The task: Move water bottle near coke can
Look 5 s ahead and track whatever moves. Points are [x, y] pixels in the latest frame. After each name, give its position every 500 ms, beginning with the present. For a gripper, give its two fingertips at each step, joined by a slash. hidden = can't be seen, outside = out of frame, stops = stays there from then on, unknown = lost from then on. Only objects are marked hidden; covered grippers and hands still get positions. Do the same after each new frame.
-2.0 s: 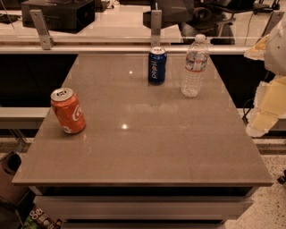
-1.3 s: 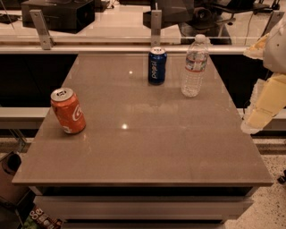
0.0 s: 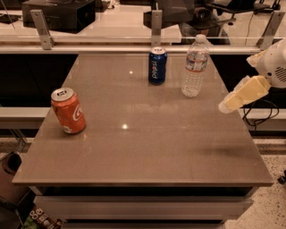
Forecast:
clear plastic water bottle: [195, 67] [195, 67] [195, 67] [195, 67] [195, 67] [195, 67] [195, 67] [187, 68] [186, 68] [185, 68] [184, 66]
robot gripper: [222, 109]/[248, 59] [221, 101]/[252, 58] [222, 93]/[256, 55] [209, 87]/[243, 51] [196, 80]/[230, 48] [186, 75]/[216, 48] [180, 74]/[202, 54] [179, 71]/[188, 61] [178, 70]/[186, 61] [177, 70]/[185, 61] [177, 68]/[184, 59]

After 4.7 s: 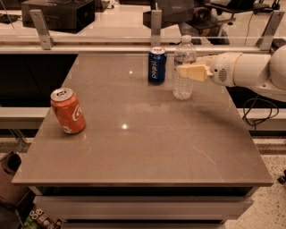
clear plastic water bottle: [185, 68] [184, 65] [181, 64] [174, 66] [165, 72] [153, 76] [144, 78] [136, 78] [127, 82] [120, 89] [112, 97]
robot gripper: [177, 70]/[185, 61] [177, 67]/[184, 58] [173, 67]/[180, 57] [166, 69]/[173, 59] [156, 74]/[164, 63] [145, 81]/[152, 68] [136, 83]/[143, 70] [127, 83]/[134, 70] [119, 88]/[126, 74] [112, 94]/[119, 80] [103, 102]/[110, 88]

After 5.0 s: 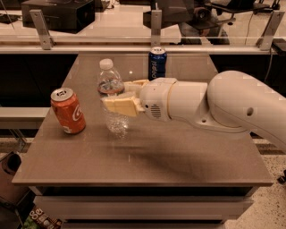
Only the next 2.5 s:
clear plastic water bottle: [112, 97] [104, 101] [99, 104] [95, 106] stops
robot gripper: [103, 102]/[110, 88] [96, 107]/[103, 92] [90, 111]/[97, 95] [87, 112]/[94, 97] [86, 112]/[93, 97] [85, 112]/[92, 96]

